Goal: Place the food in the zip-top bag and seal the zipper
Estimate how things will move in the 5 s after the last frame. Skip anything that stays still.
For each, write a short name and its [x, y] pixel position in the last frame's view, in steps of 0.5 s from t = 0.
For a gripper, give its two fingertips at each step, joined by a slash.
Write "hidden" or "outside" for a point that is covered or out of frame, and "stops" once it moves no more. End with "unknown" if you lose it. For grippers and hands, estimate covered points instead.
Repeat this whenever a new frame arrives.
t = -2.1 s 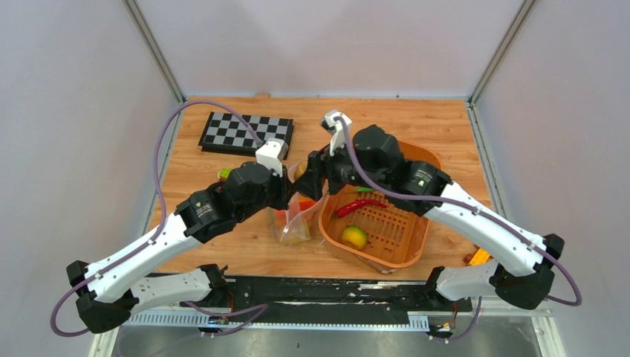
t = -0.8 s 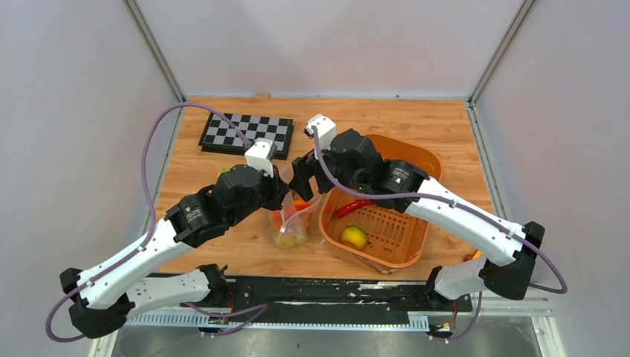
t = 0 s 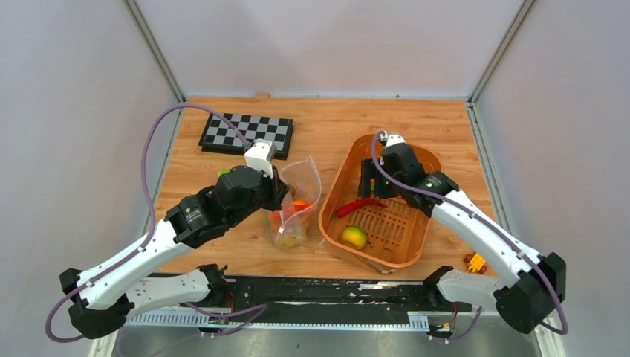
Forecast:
red chili pepper: [360, 206] [360, 206] [360, 206] [358, 205] [359, 198] [369, 178] [373, 163] [349, 165] [330, 178] [306, 188] [304, 201]
robot's right gripper: [360, 188]/[384, 186] [363, 205]/[384, 202] [367, 208]/[382, 204] [373, 211]/[380, 209] [378, 211]/[382, 210] [389, 199]/[393, 198] [393, 184]/[396, 184] [374, 183]/[377, 182] [367, 189]/[370, 186] [355, 182]/[357, 179] [334, 188]/[340, 180]

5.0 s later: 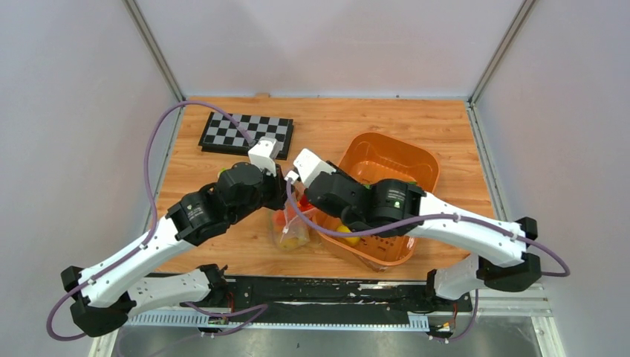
long green chili pepper: [377, 185] [377, 185] [377, 185] [377, 185] [378, 186] [379, 186] [382, 186] [385, 182] [374, 165] [338, 146] [316, 145]
robot's right gripper: [332, 189]/[340, 180] [331, 187]/[351, 171] [374, 179]/[401, 182] [375, 179]/[393, 188] [385, 175]/[398, 185] [385, 181]/[395, 189] [388, 186]/[392, 189] [384, 177]/[389, 180] [377, 153]/[381, 154] [335, 126]/[340, 125] [317, 131]/[323, 131]

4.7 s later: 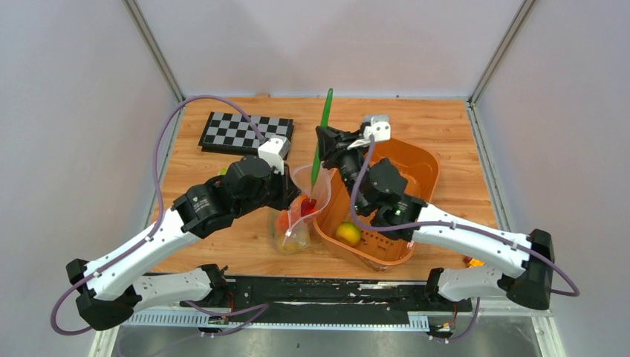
clear zip-top bag: [299, 208] [297, 212] [293, 208] [293, 206] [293, 206] [283, 204] [267, 199] [261, 198] [266, 201] [273, 204] [281, 202]
red chili pepper: [306, 208] [305, 209] [304, 207] [304, 206] [304, 206] [295, 202] [280, 196] [274, 194] [279, 199] [286, 201] [295, 197]
long green chili pepper: [321, 139] [312, 151] [296, 199] [290, 214] [289, 215] [280, 213] [264, 210] [258, 209] [262, 212] [268, 216] [278, 216]
orange plastic basket: [376, 200] [376, 200] [376, 200] [376, 200] [376, 200] [376, 200] [376, 200] [383, 198] [401, 193] [411, 190] [411, 190]
yellow-green citrus fruit: [348, 234] [348, 234] hidden [348, 234] [348, 234] [348, 234] [348, 234] [356, 232] [378, 229] [390, 227] [390, 227]
robot's left gripper: [300, 191]/[300, 191] [296, 190]/[296, 190] [286, 187]/[286, 187] [285, 186]/[285, 186] [285, 186]/[285, 186] [272, 184]/[272, 184] [250, 179]/[250, 179] [244, 178]/[244, 178] [246, 178]/[246, 178] [267, 180]/[267, 180] [278, 176]/[278, 176]
robot's right gripper: [320, 126]/[326, 125] [311, 139]/[316, 139] [283, 174]/[303, 166] [296, 168]/[313, 158] [313, 175]/[331, 168] [303, 201]/[322, 189] [295, 239]/[303, 218] [288, 239]/[301, 224] [316, 228]/[334, 213] [309, 208]/[328, 195] [281, 226]/[302, 212]

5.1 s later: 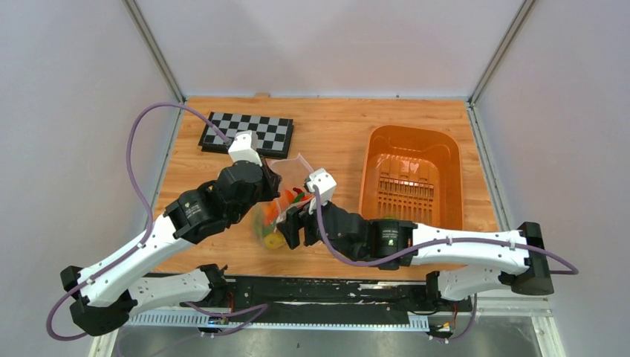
clear zip-top bag: [282, 201] [289, 202] [293, 203] [289, 215] [285, 227] [283, 226] [293, 221] [310, 212] [317, 207] stops
red chili pepper: [296, 196] [300, 198] [305, 194] [295, 206] [284, 222] [284, 225] [290, 214] [298, 202] [302, 197] [301, 199] [300, 203]
long green chili pepper: [280, 215] [282, 217] [289, 221] [287, 230] [283, 241] [282, 234] [292, 235] [309, 229] stops
small brown potato: hidden hidden hidden hidden [257, 258] [256, 253] [271, 249] [292, 241] [302, 237] stops
robot's left gripper: [280, 176]/[280, 176] [287, 178]/[287, 178] [277, 186]/[294, 185] [243, 158]/[273, 163] [217, 166]/[248, 174] [233, 172]/[263, 189] [247, 168]/[273, 190] [266, 161]/[283, 185] [271, 176]/[281, 207] [270, 175]/[279, 198] [273, 188]/[273, 188]
robot's right gripper: [278, 224]/[299, 211] [279, 222]/[292, 219] [304, 221]/[307, 220] [307, 210]/[309, 208] [310, 223]/[311, 220] [325, 209]/[326, 206] [327, 203]/[327, 200] [337, 190]/[338, 187] [342, 186]/[342, 183] [342, 191]/[343, 188] [342, 193]/[343, 190]

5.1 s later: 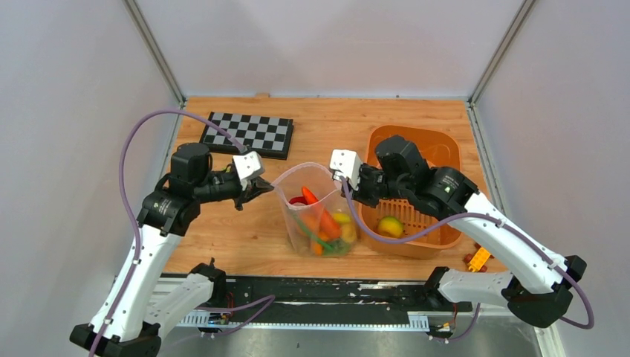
robot's left gripper: [272, 187]/[272, 187] [260, 183]/[260, 183] [263, 186]/[263, 186] [265, 187]/[265, 187] [265, 187]/[265, 187] [260, 150]/[277, 181] [324, 163]/[330, 197] [353, 182]/[355, 199] [354, 187]/[355, 199] [357, 190]/[358, 197] [356, 192]/[357, 193]
robot's right gripper: [343, 193]/[343, 190] [349, 192]/[350, 189] [351, 209]/[362, 181] [357, 191]/[366, 170] [354, 186]/[354, 185] [352, 190]/[353, 189] [352, 196]/[352, 195] stops

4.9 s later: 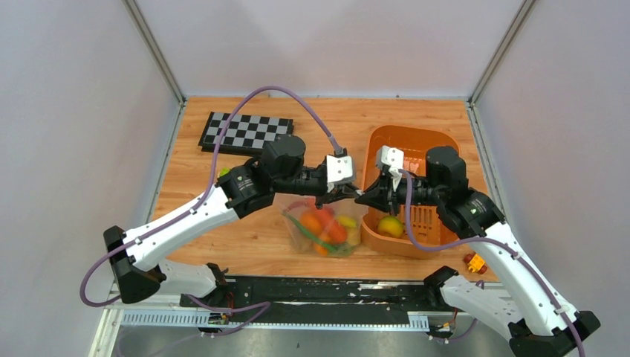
clear zip-top bag: [319, 220] [319, 222] [320, 223] [321, 223] [323, 225] [324, 226] [321, 226] [317, 223] [316, 221] [317, 216] [315, 205]
long green chili pepper: [311, 235] [310, 238] [310, 238] [310, 238] [312, 238] [312, 239] [311, 240] [307, 238] [307, 237] [308, 232] [308, 221]
robot's left gripper: [357, 191]/[357, 193] [342, 191]/[342, 193] [318, 192]/[318, 193] [297, 193]/[297, 194] [308, 198]/[308, 200] [310, 198]/[311, 199] [302, 196]/[302, 197] [282, 192]/[282, 193] [269, 189]/[270, 190] [243, 178]/[265, 195] [232, 174]/[261, 189]
robot's right gripper: [355, 199]/[356, 197] [354, 198]/[354, 197] [354, 197]/[355, 196] [353, 199]/[353, 197] [337, 196]/[341, 172] [320, 199]/[321, 190] [322, 197]/[322, 196] [320, 195]/[321, 194] [321, 193]/[322, 192] [324, 191]/[325, 190] [318, 160]/[319, 159]

